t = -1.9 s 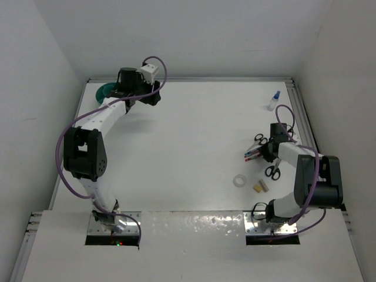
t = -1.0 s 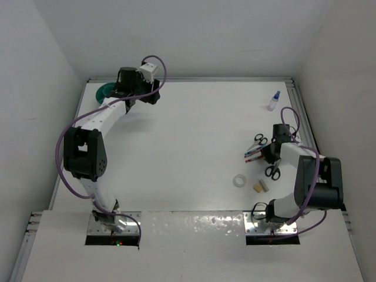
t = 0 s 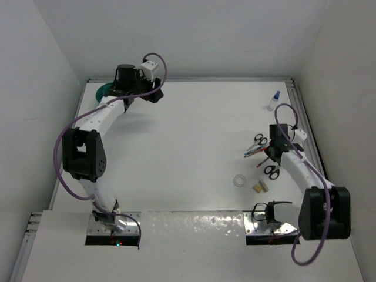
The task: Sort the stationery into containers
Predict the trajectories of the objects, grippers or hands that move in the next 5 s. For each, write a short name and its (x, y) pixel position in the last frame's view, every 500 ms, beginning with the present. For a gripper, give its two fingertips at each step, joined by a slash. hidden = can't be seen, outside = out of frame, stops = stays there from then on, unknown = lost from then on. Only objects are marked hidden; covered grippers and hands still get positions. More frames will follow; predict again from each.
red pen with clear cap: (267, 159) (226, 127) (191, 108) (190, 108) (189, 108) (186, 107) (166, 97) (120, 83) (122, 87) (122, 89) hidden
robot's left gripper: (154, 89)/(162, 94) (177, 93)/(183, 102) (182, 97)/(188, 103) (182, 94)/(184, 98) (185, 95)/(187, 99) (189, 97)/(189, 98) (161, 77)/(162, 78) (119, 65)/(120, 65) (119, 72)/(120, 73) (115, 75)/(121, 77) (111, 62)/(121, 66)
robot's right gripper: (273, 154)/(273, 154) (239, 122)/(239, 122) (190, 103)/(190, 103) (188, 104)/(188, 104) (187, 105)/(187, 105) (186, 105)/(186, 105) (184, 110)/(197, 101) (187, 113)/(200, 105) (189, 114)/(202, 106) (190, 115)/(204, 108) (230, 116)/(230, 116)

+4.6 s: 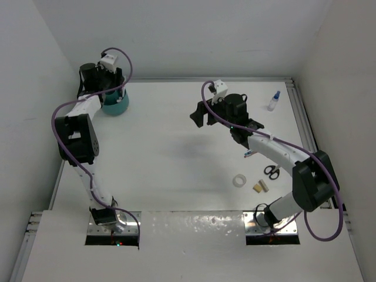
red pen: (257, 153) (257, 153) (257, 153) (257, 153) (257, 153) (258, 154) (259, 155) (249, 143) (234, 124) (213, 108) (188, 101)
robot's left gripper: (114, 75)/(122, 78) (120, 63)/(130, 68) (156, 97)/(164, 104) (156, 101)/(164, 107) (155, 100)/(163, 106) (154, 95)/(163, 102) (151, 91)/(160, 97) (146, 87)/(156, 93) (156, 89)/(166, 96) (175, 91)/(183, 99) (176, 89)/(184, 96)
robot's right gripper: (192, 114)/(205, 108) (247, 127)/(252, 130) (263, 144)/(266, 147) (260, 149)/(262, 151) (261, 150)/(262, 152) (264, 151)/(266, 154) (261, 153)/(264, 156) (262, 156)/(262, 156) (270, 137)/(270, 137) (201, 102)/(201, 102) (187, 101)/(187, 101)

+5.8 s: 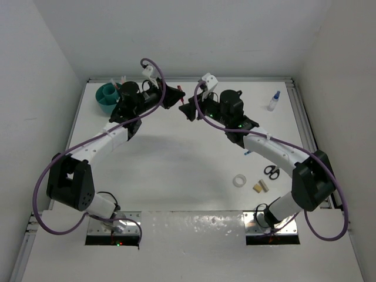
red pen: (183, 102) (123, 74) (121, 83) (120, 88) hidden hidden (118, 92) hidden hidden hidden hidden
robot's left gripper: (182, 91)/(183, 91) (124, 62)/(125, 62) (120, 70)/(121, 70) (119, 77)/(121, 77) (114, 80)/(122, 82) (113, 67)/(122, 69) (128, 68)/(137, 73) (139, 74)/(147, 79) stops
robot's right gripper: (180, 106)/(188, 100) (193, 110)/(207, 102) (195, 111)/(210, 103) (198, 112)/(213, 105) (204, 110)/(221, 106) (242, 115)/(249, 118) (259, 142)/(264, 146) (256, 150)/(259, 153) (256, 148)/(259, 150) (256, 138)/(261, 144) (254, 143)/(258, 148)

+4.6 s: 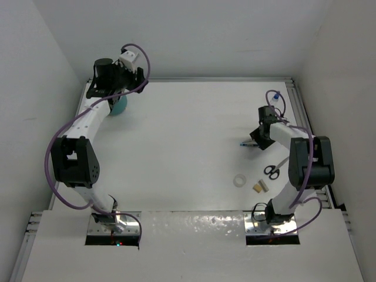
blue pen: (253, 145) (253, 145) (254, 149) (256, 154) (257, 155) (248, 144) (230, 123) (217, 115) (207, 114) (204, 117) (184, 110)
robot's left gripper: (138, 76)/(147, 80) (138, 75)/(146, 80) (137, 70)/(146, 75) (140, 59)/(150, 66) (156, 65)/(165, 73) (166, 82)/(175, 89) (176, 90)/(185, 96) (193, 104)/(202, 109) (197, 103)/(206, 109) (199, 106)/(203, 108) (199, 107)/(203, 109)
robot's right gripper: (255, 140)/(260, 146) (254, 143)/(258, 148) (256, 148)/(257, 150) (258, 153)/(258, 153) (258, 160)/(258, 160) (256, 143)/(256, 143) (233, 120)/(233, 120) (213, 115)/(213, 115) (207, 116)/(207, 116) (203, 119)/(203, 119) (201, 118)/(201, 118)

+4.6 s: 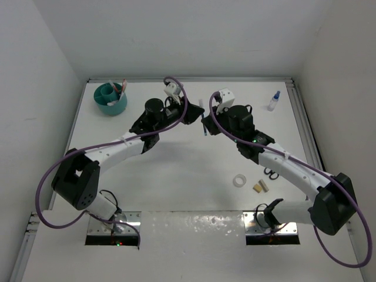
blue pen: (203, 118) (178, 108) (153, 99) (127, 90) hidden hidden hidden (122, 93) stops
robot's left gripper: (200, 107)/(203, 108) (200, 108)/(203, 109) (188, 103)/(189, 104) (115, 65)/(116, 65) (117, 77)/(118, 77) (118, 80)/(121, 81) (111, 74)/(121, 77) (149, 71)/(157, 76) (217, 160)/(221, 167) (230, 168)/(235, 174) (240, 178)/(242, 182)
robot's right gripper: (203, 119)/(203, 119) (200, 119)/(200, 119) (192, 126)/(205, 120) (195, 127)/(209, 121) (194, 117)/(208, 113) (197, 118)/(211, 114) (202, 112)/(217, 108) (241, 136)/(250, 139) (261, 144)/(275, 154) (265, 158)/(272, 162) (270, 160)/(276, 164)

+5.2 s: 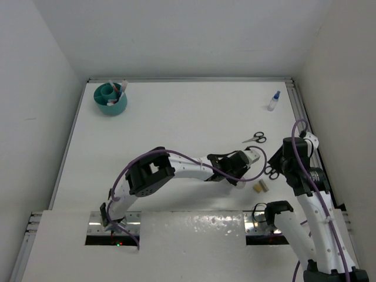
robot's left gripper: (238, 176)/(239, 178) (216, 153)/(216, 153) (86, 68)/(87, 68) (67, 88)/(67, 88) (71, 70)/(71, 70) (89, 77)/(89, 77) (93, 91)/(93, 91) (94, 94)/(94, 94) (94, 88)/(94, 88) (102, 93)/(102, 93) (100, 91)/(104, 95)
robot's right gripper: (273, 158)/(279, 162) (272, 154)/(277, 158) (244, 122)/(246, 123) (232, 120)/(235, 121) (230, 120)/(233, 121) (235, 122)/(237, 122) (234, 122)/(236, 122) (235, 122)/(237, 123) stops

